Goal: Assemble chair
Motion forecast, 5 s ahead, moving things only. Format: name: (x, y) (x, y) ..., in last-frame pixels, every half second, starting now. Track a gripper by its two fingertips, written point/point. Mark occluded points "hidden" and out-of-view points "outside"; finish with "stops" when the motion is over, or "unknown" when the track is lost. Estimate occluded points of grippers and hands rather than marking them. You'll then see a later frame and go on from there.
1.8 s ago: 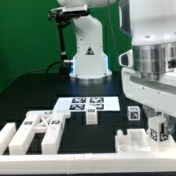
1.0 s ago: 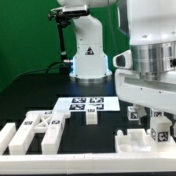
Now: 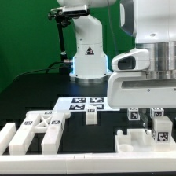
white chair leg: (162, 134) (159, 134) (159, 134) (155, 134) stops
white chair seat: (140, 143) (140, 143) (140, 142) (137, 141) stops
gripper: (152, 128)/(173, 128) (154, 127)/(169, 130) (160, 126)/(164, 132) (162, 125)/(162, 133) (150, 107)/(155, 117) (145, 102)/(149, 111) (143, 103)/(148, 112) (111, 103)/(126, 111) (106, 105)/(130, 110) (90, 105)/(116, 108) (86, 107)/(115, 106)

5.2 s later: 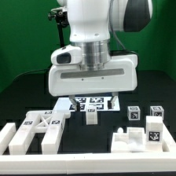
white chair leg: (92, 115) (92, 115) (92, 115) (92, 115) (92, 115) (92, 115) (93, 111) (94, 104) (93, 96) (112, 91) (111, 102)
gripper: (79, 111)/(106, 108) (79, 111)/(105, 108) (78, 111)/(103, 110) (76, 110)/(100, 110) (81, 114)/(105, 114) (85, 114)/(101, 114) (87, 114)/(98, 114) (89, 99)/(100, 98) (87, 95)/(99, 94) (104, 87)/(118, 85) (104, 93)/(118, 92)

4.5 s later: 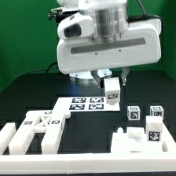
white chair leg: (112, 91) (111, 102) (111, 113) (114, 119) (119, 124) (120, 129) (118, 130) stops
gripper: (104, 87)/(118, 85) (104, 93)/(118, 92) (103, 104)/(118, 104) (112, 109)/(126, 109) (111, 115)/(126, 115) (113, 121)/(127, 120) (110, 122)/(128, 121) (103, 122)/(135, 121) (98, 115)/(130, 114) (100, 122)/(133, 119) (103, 125)/(130, 123)

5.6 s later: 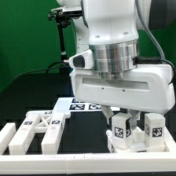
white chair leg: (155, 130) (158, 132) (158, 133) (158, 133) (158, 133) (159, 134) stops
white chair leg: (122, 132) (123, 132) (123, 132) (122, 132) (120, 133) (121, 133) (123, 133) (125, 134) stops
white chair seat: (136, 141) (138, 142) (139, 142) (139, 142) (139, 142) (139, 142) stops
gripper: (116, 125)/(129, 128) (119, 125)/(124, 129) (117, 122)/(130, 129) (111, 121)/(139, 123) (107, 126)/(138, 125) (116, 125)/(129, 126) (126, 125)/(131, 130) (125, 123)/(137, 131) (112, 125)/(142, 127) (112, 128)/(140, 128) (121, 126)/(133, 129)

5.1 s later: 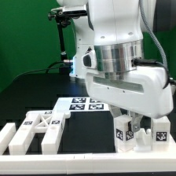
gripper: (122, 126)/(132, 130) (127, 127)/(130, 131) (113, 125)/(140, 129) (105, 131)/(138, 128) (111, 130)/(134, 129) (117, 128)/(129, 131) (123, 127)/(125, 132) (114, 126)/(138, 133) (110, 129)/(143, 129) (116, 129)/(138, 130) (122, 128)/(133, 131)

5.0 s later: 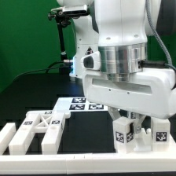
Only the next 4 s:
gripper: (122, 128)/(133, 131) (128, 128)/(130, 133) (130, 126)/(131, 135) (124, 109)/(129, 119) (123, 108)/(134, 116) (118, 107)/(142, 110) (105, 113)/(136, 112) (97, 130)/(128, 128) (99, 149)/(129, 148)

